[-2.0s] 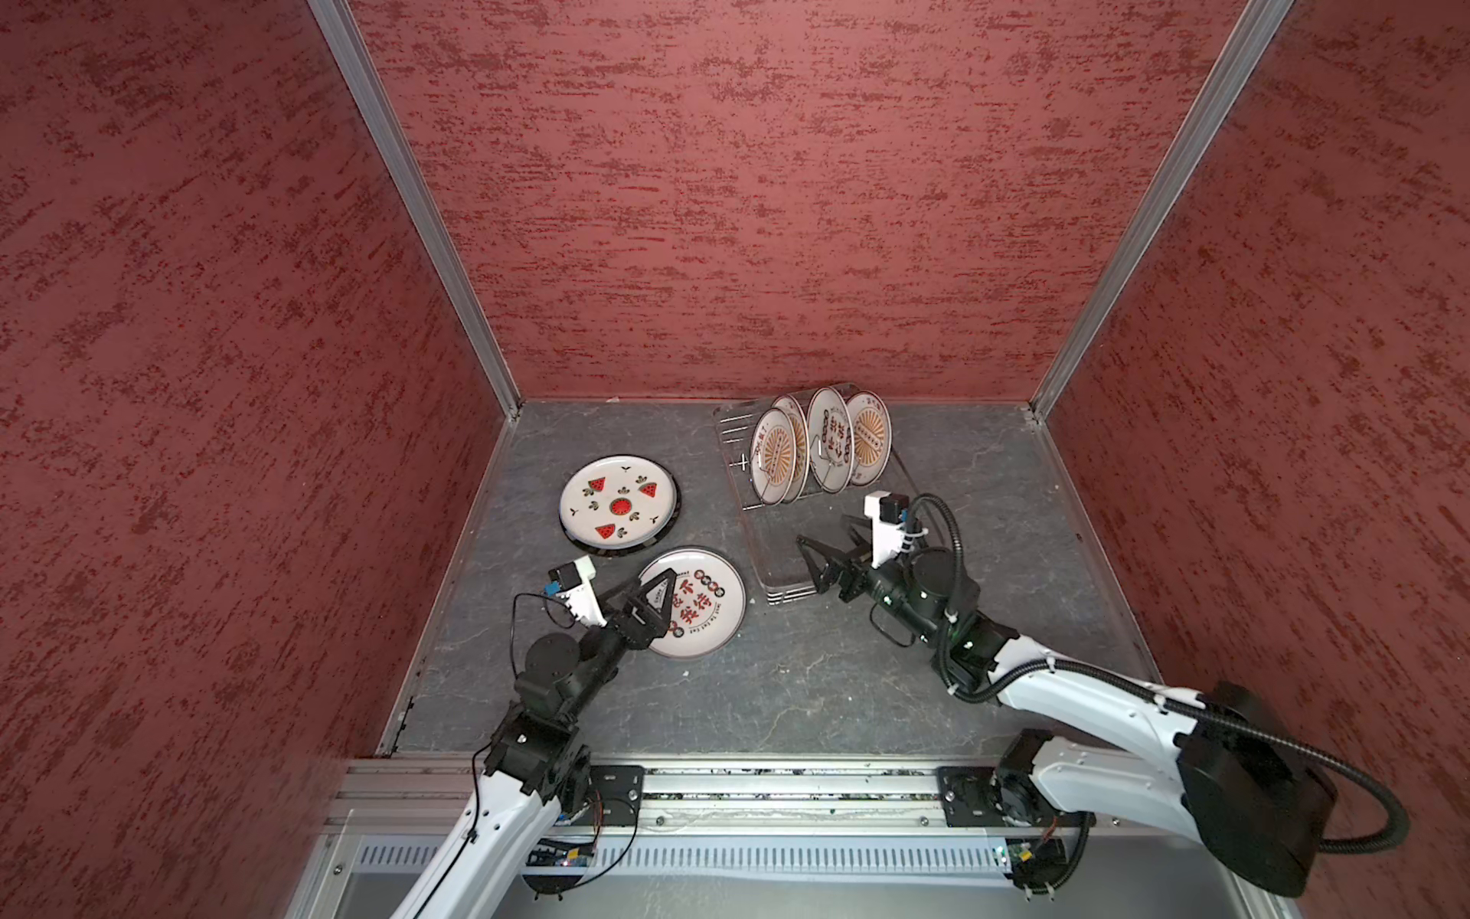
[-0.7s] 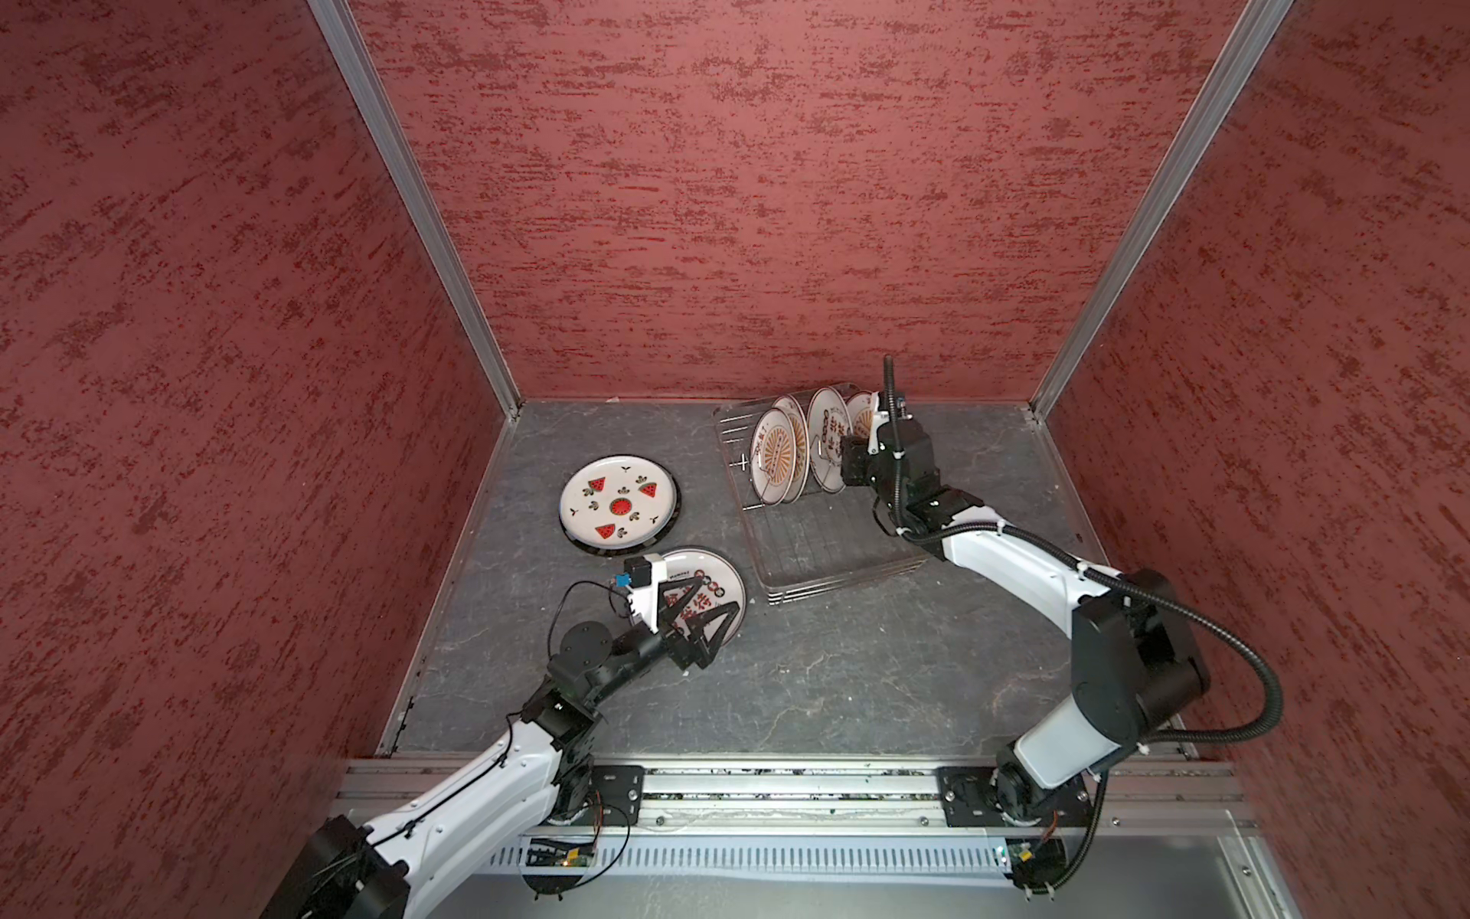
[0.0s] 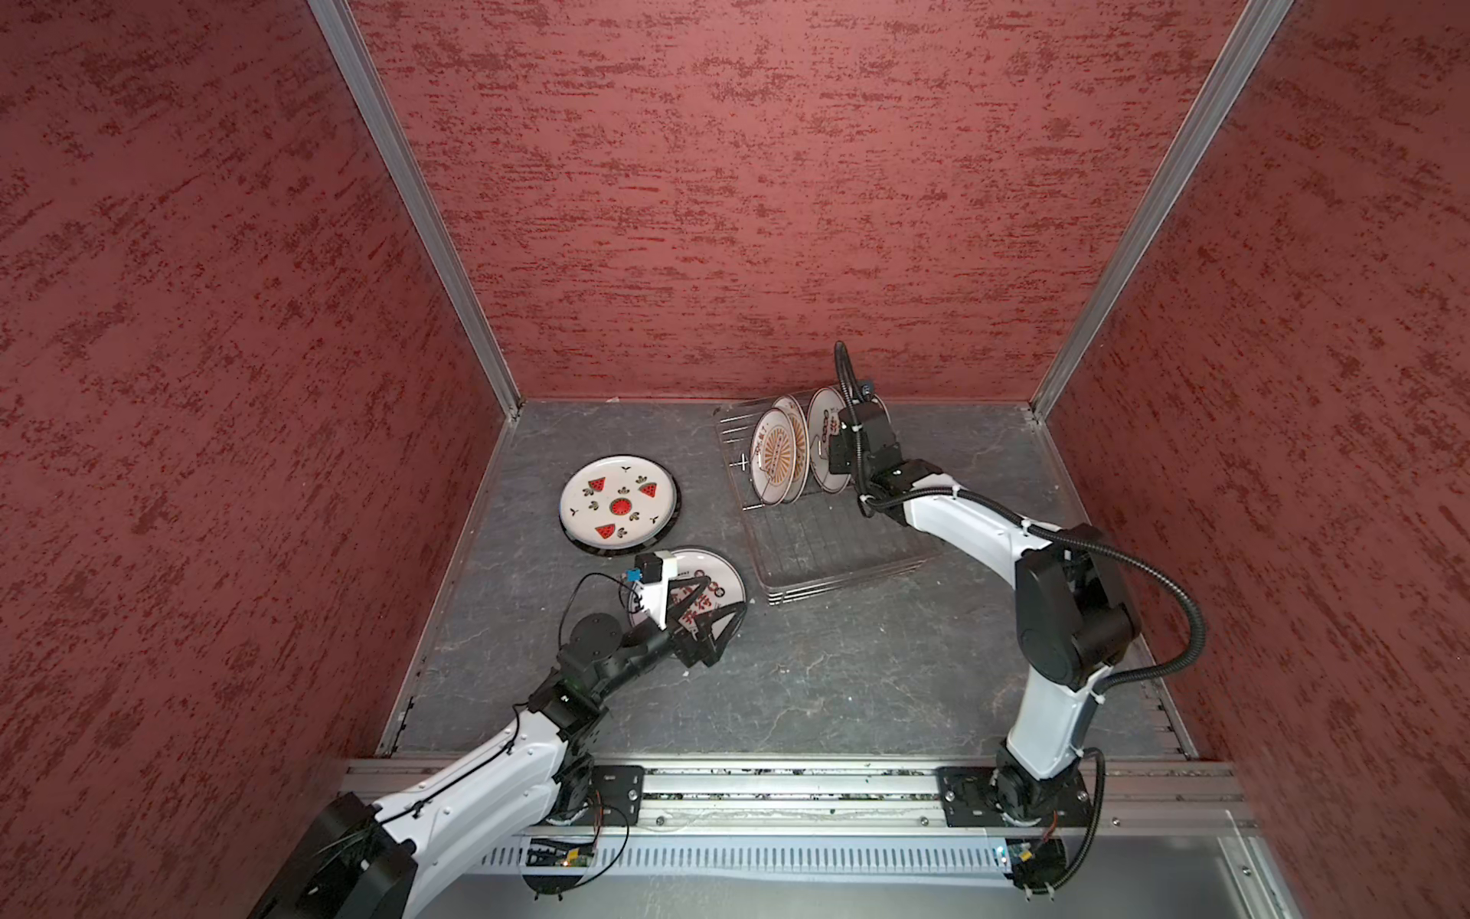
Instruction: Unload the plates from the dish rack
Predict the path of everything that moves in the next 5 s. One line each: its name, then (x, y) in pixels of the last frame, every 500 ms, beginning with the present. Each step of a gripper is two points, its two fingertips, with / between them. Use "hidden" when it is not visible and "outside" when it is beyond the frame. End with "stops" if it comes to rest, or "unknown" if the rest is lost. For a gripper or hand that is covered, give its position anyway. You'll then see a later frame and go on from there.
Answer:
white plate with red characters: (829, 439) (829, 439) (829, 439) (833, 436) (841, 442) (853, 462) (866, 482) (825, 525) (799, 551) stops
robot's left gripper: (709, 580)/(744, 606) (712, 581)/(746, 607) (712, 581)/(747, 607) (709, 578)/(743, 604) (708, 579)/(743, 604) (704, 576)/(741, 601) (711, 580)/(740, 608) (726, 580)/(751, 606) (737, 573)/(758, 599) (748, 577)/(755, 584) (747, 574)/(749, 576)
robot's right gripper: (848, 434)/(860, 434) (850, 437)/(857, 436) (851, 437)/(855, 436) (846, 438)/(850, 437) (859, 420)/(863, 420) (891, 440)/(896, 440) (900, 493)/(905, 493) (859, 539)/(862, 538) (842, 551)/(843, 549) stops

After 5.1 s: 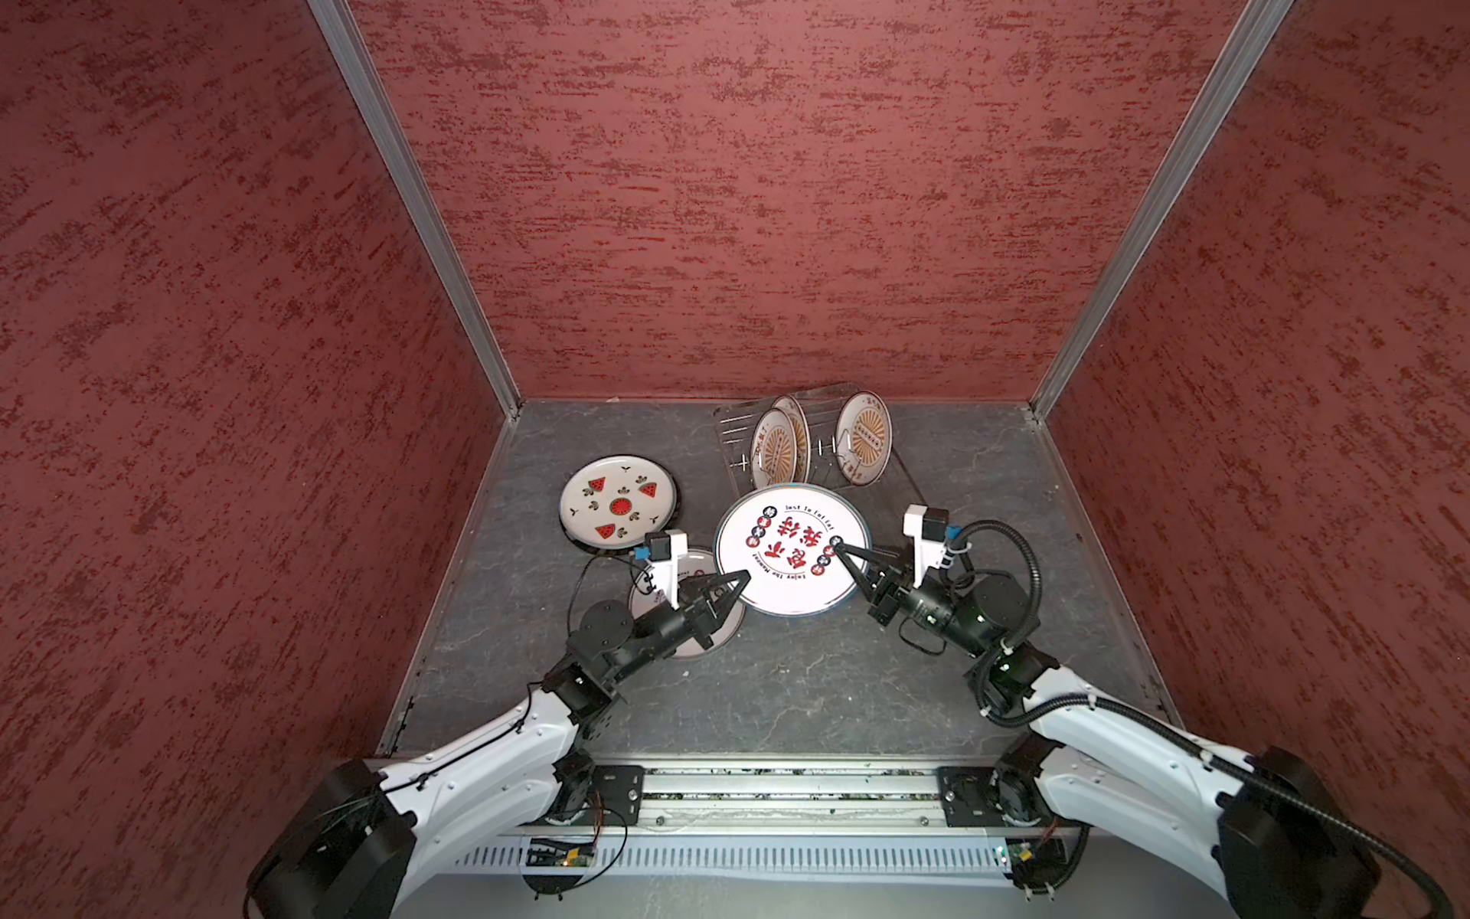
white plate with red characters: (792, 549) (790, 550) (769, 545) (709, 534) (677, 553) (667, 574) (672, 592) (680, 599) stops
robot's left gripper: (747, 574)/(749, 575) (749, 578)/(750, 579) (724, 570)/(725, 571) (678, 576)/(679, 575) (650, 599)/(651, 597) (644, 620)/(646, 618) (649, 633)/(650, 630) (657, 639)/(658, 636) (656, 639)/(658, 634) (650, 644)/(657, 626) (633, 648)/(650, 614)
robot's right gripper: (836, 547)/(838, 544) (816, 567)/(840, 534) (813, 567)/(837, 536) (766, 553)/(799, 519) (743, 550)/(782, 518) (734, 547)/(775, 516) (735, 549)/(776, 519) (735, 551)/(777, 521) (760, 539)/(806, 516) (832, 516)/(879, 511) (777, 544)/(817, 518)

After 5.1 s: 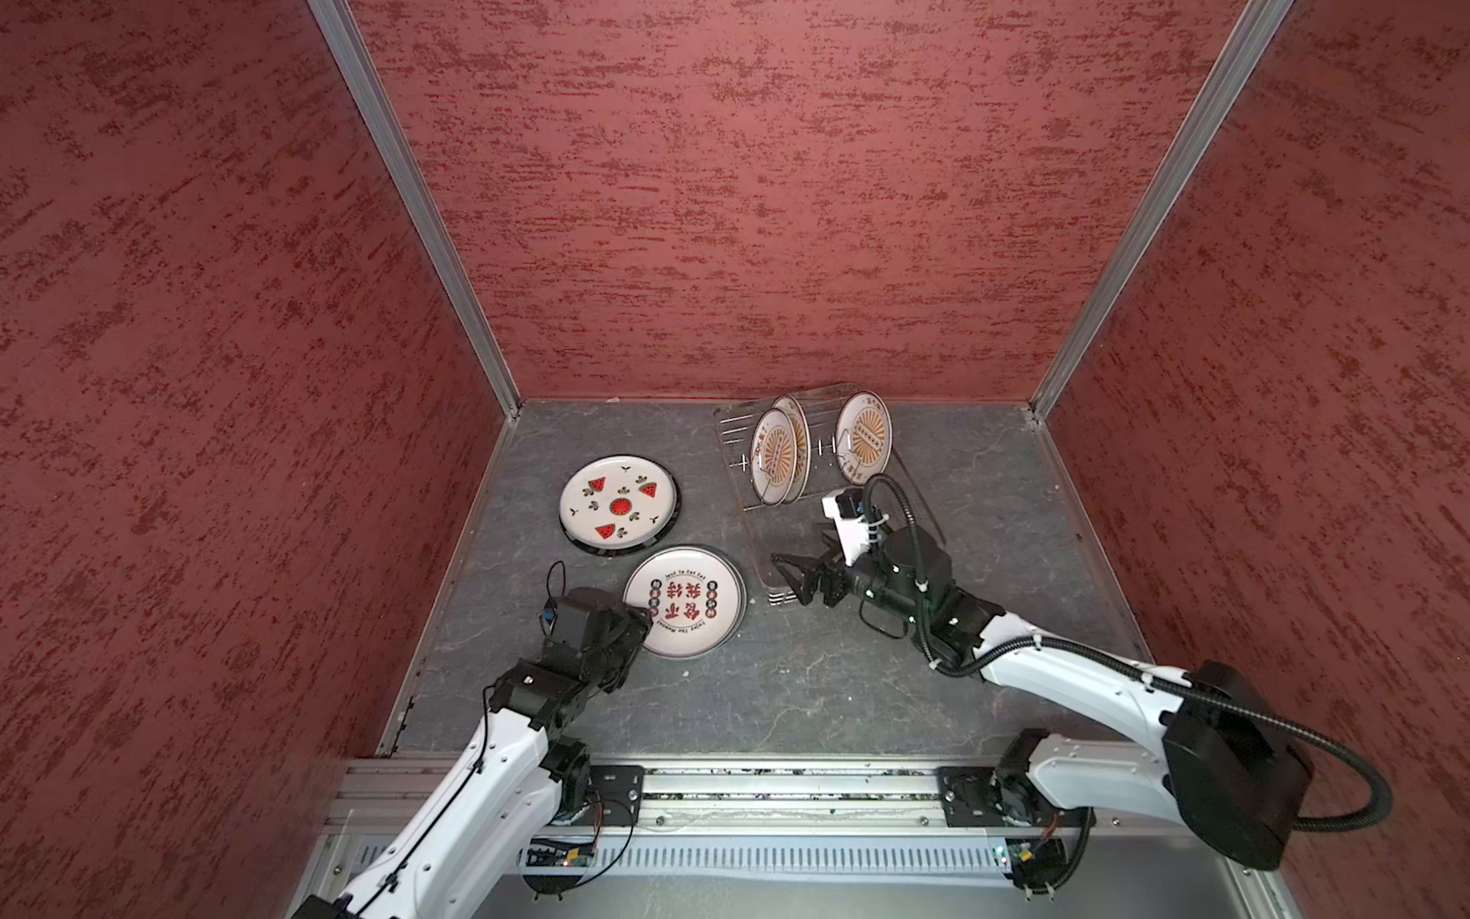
orange sunburst plate: (788, 448) (788, 448) (788, 448) (788, 448) (788, 448) (788, 448) (788, 448) (790, 448) (788, 445) (795, 431) (821, 428)
robot's left gripper: (631, 648)/(649, 613) (618, 649)/(646, 604) (666, 595)/(704, 589) (704, 567)/(741, 582) (690, 552)/(728, 568) stops
robot's right gripper: (771, 559)/(809, 530) (754, 577)/(792, 541) (818, 514)/(862, 504) (820, 477)/(865, 476) (796, 435)/(823, 435) (802, 433)/(818, 433) (807, 442)/(817, 442) (812, 444)/(817, 444) (810, 440)/(814, 440) (821, 426)/(825, 426) (849, 430)/(853, 429)

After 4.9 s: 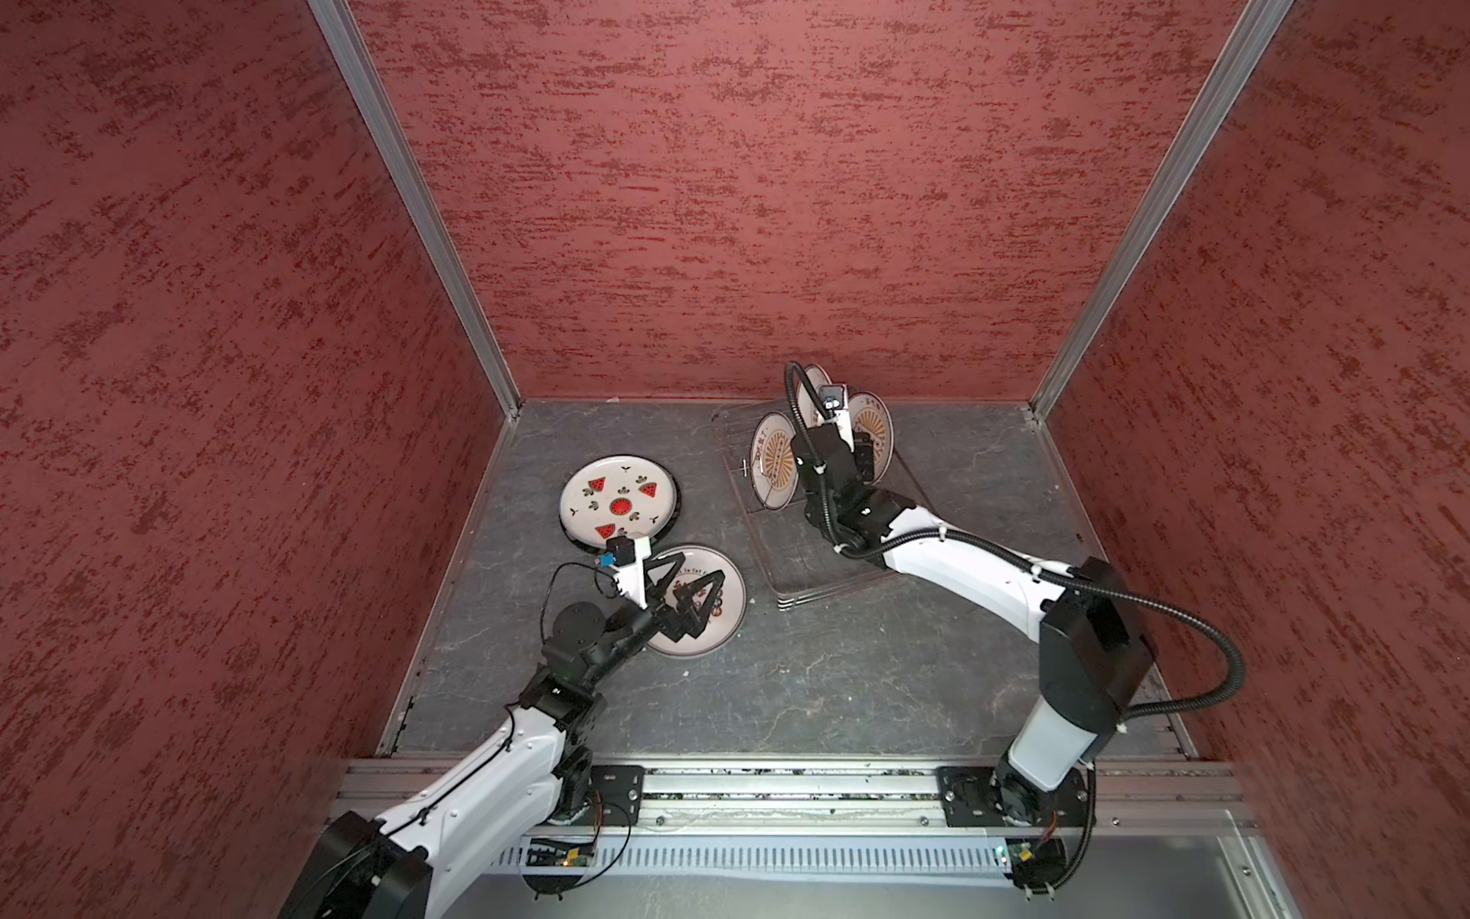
orange sunburst plate: (815, 420) (841, 456) (853, 494) (817, 535) (803, 561) (796, 564) (790, 567) (788, 559) (784, 560) (765, 562) (726, 564)
robot's left gripper: (685, 556)/(722, 574) (691, 559)/(727, 578) (709, 567)/(742, 590) (718, 566)/(746, 601) (724, 576)/(747, 598) (732, 576)/(741, 582) (740, 580)/(742, 581) (738, 576)/(740, 577) (740, 582)/(742, 583) (715, 568)/(716, 569) (680, 581)/(681, 580)
robot's right gripper: (842, 424)/(846, 424) (880, 450)/(884, 450) (898, 499)/(902, 499) (861, 534)/(863, 532) (851, 550)/(853, 547) (843, 552)/(845, 550) (836, 553)/(838, 551) (830, 544)/(832, 541) (812, 562)/(837, 529) (814, 556)/(841, 525) (773, 551)/(808, 515)

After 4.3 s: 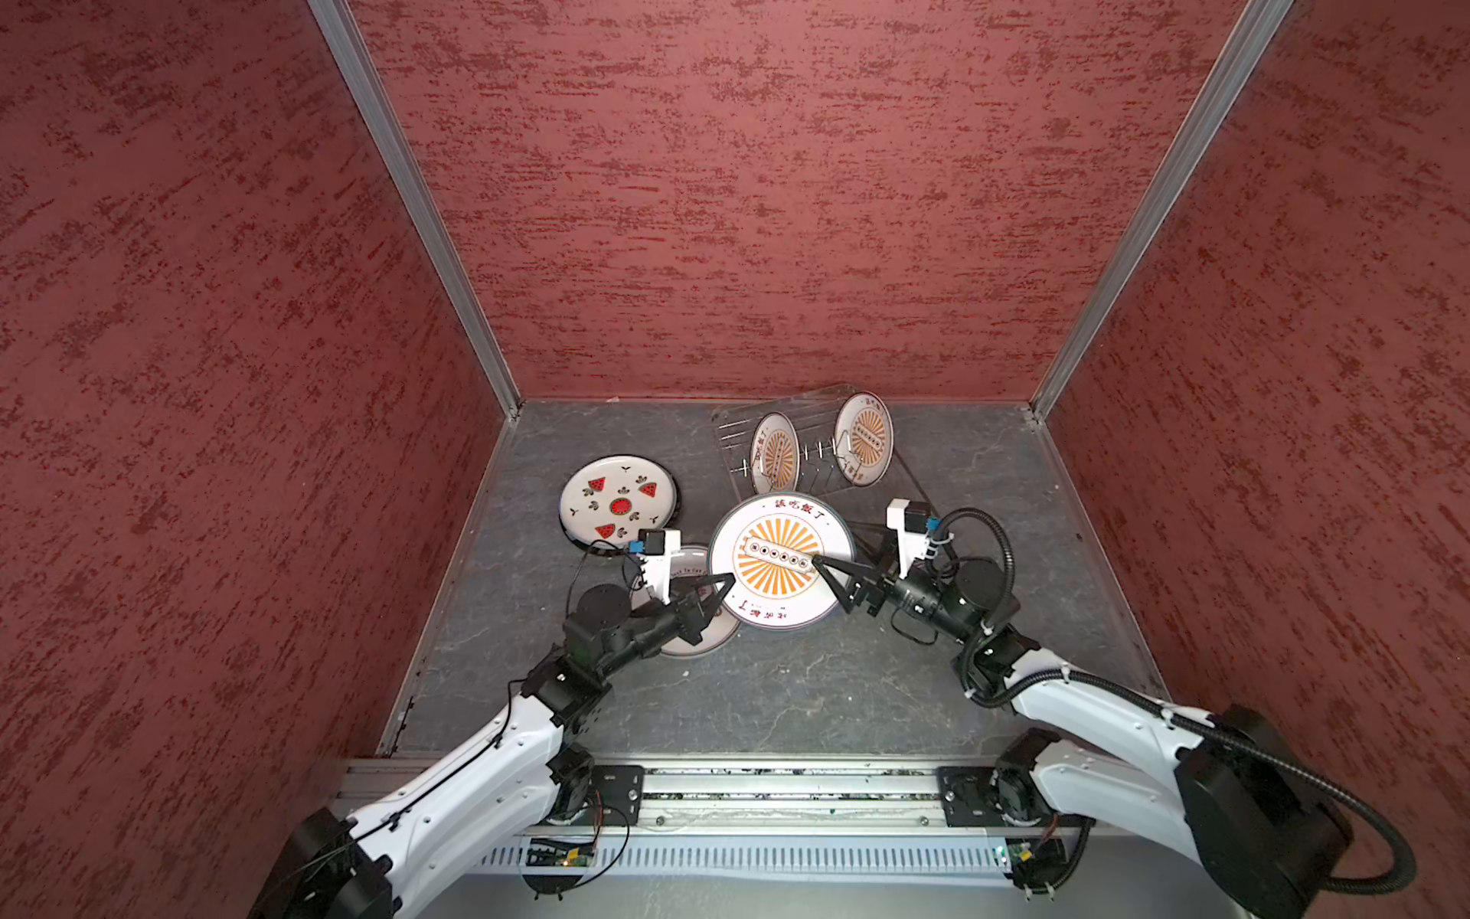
orange sunburst plate: (781, 561) (742, 563) (703, 566) (676, 576) (674, 593) (677, 600) (681, 600) stops
robot's left gripper: (731, 576)/(732, 577) (690, 571)/(692, 571) (663, 601)/(665, 600) (647, 618)/(648, 615) (648, 638)/(649, 635) (652, 641)/(653, 638) (651, 642)/(657, 628) (649, 644)/(662, 617) (639, 648)/(658, 615) (629, 652)/(658, 606) (655, 604)/(686, 595)
robot's right gripper: (815, 556)/(841, 525) (794, 555)/(825, 522) (752, 551)/(790, 515) (727, 553)/(767, 516) (715, 557)/(755, 521) (714, 554)/(757, 519) (716, 555)/(759, 521) (718, 555)/(761, 521) (719, 554)/(763, 520) (720, 552)/(765, 519) (766, 535)/(811, 507)

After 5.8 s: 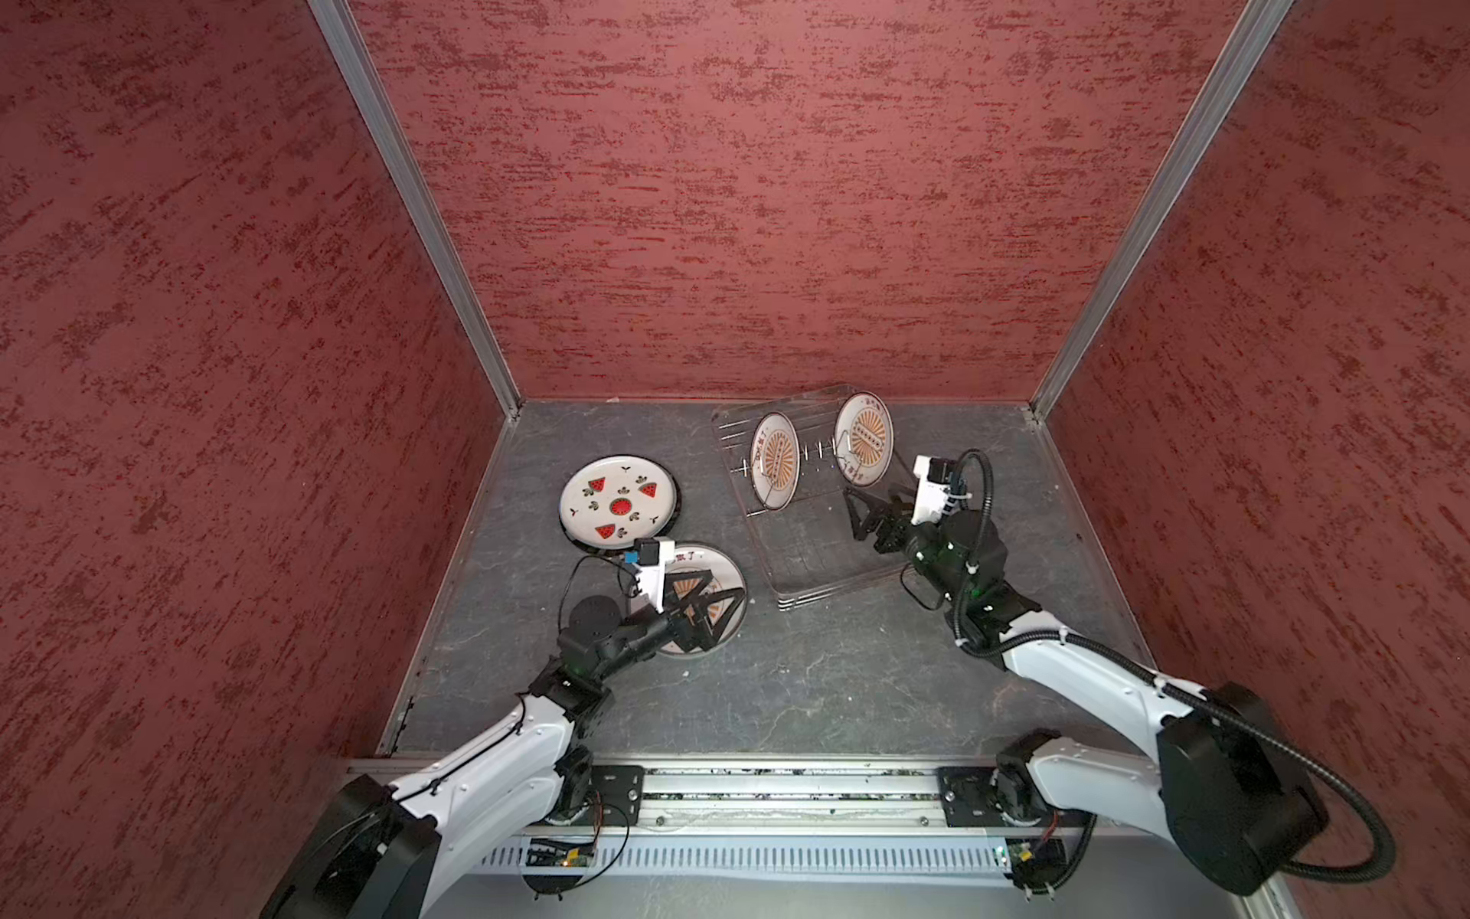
orange sunburst plate: (774, 462) (774, 462) (774, 462) (774, 462) (774, 462) (774, 462) (776, 459) (785, 458) (799, 459) (792, 511) (783, 563)
robot's left gripper: (713, 574)/(743, 592) (704, 564)/(734, 580) (695, 558)/(726, 571) (694, 560)/(726, 571) (687, 555)/(720, 567) (686, 556)/(718, 566) (678, 557)/(711, 567) (674, 558)/(708, 567) (673, 560)/(707, 570) (691, 574)/(718, 596) (718, 596)/(737, 637)
robot's right gripper: (846, 489)/(889, 487) (836, 463)/(877, 466) (802, 453)/(836, 455) (786, 455)/(806, 455) (784, 454)/(798, 454) (790, 452)/(797, 452) (792, 451)/(796, 451) (801, 426)/(806, 426) (826, 447)/(831, 447) (833, 494)/(837, 493) (822, 554)/(824, 551)

